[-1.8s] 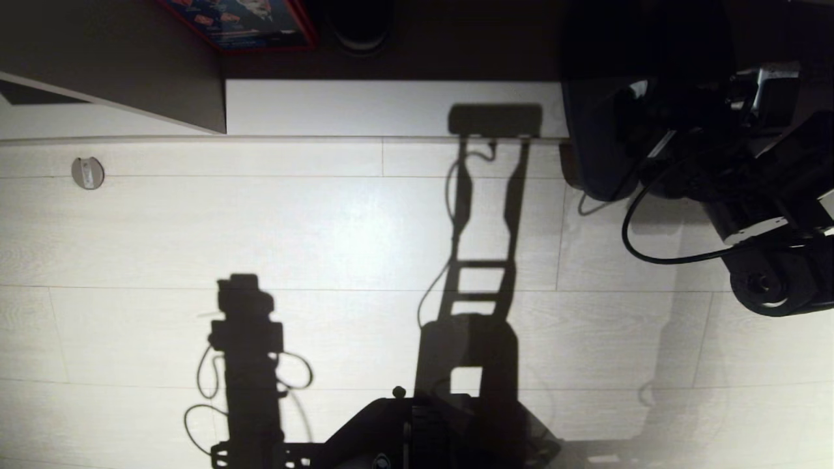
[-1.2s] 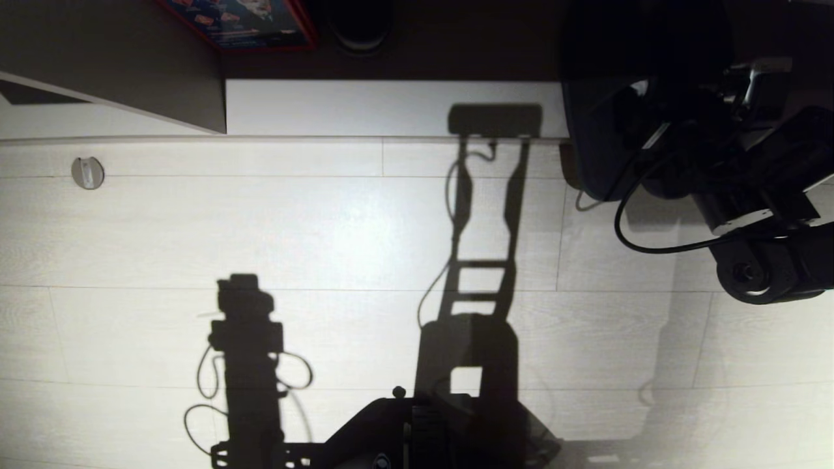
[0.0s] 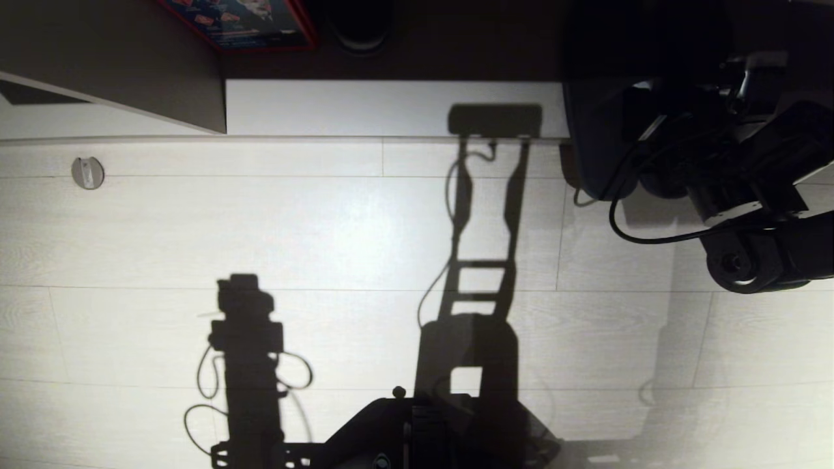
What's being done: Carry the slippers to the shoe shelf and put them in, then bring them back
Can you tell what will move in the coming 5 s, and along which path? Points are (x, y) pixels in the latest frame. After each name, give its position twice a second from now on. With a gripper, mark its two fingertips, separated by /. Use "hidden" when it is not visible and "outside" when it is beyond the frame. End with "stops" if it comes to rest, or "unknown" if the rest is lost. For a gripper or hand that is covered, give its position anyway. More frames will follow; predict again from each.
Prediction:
dark blue slipper: (611, 92) (626, 89) (645, 88) (666, 92) (692, 111) (731, 152) (773, 241) (806, 321) (812, 358) (805, 380) (792, 398)
dark blue slipper: (685, 91) (692, 89) (712, 89) (740, 94) (768, 113) (796, 142) (815, 147) hidden hidden hidden hidden
robot's right gripper: (633, 82)/(685, 80) (659, 80)/(662, 80) (670, 75)/(673, 75) (698, 81)/(701, 81) (719, 93)/(722, 93) (755, 135)/(758, 135) (806, 218)/(809, 218) outside outside outside outside

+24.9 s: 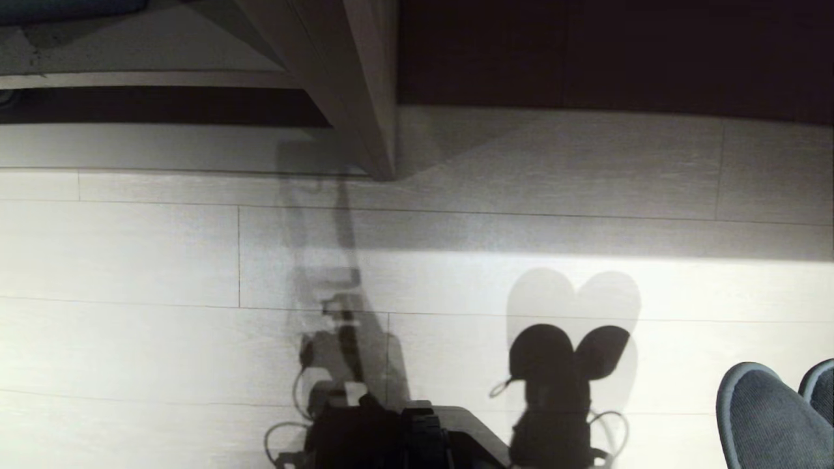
dark blue slipper: (770, 422) (769, 422) (769, 422) (769, 422) (769, 422) (770, 422) (771, 421) (772, 400) (773, 336) (774, 273) (774, 234)
dark blue slipper: (821, 397) (821, 397) (821, 397) (821, 397) (821, 397) (821, 397) (822, 397) (822, 373) (820, 300) (819, 226) (818, 182)
robot's right gripper: outside outside outside outside outside outside outside outside outside outside (783, 217)/(786, 217)

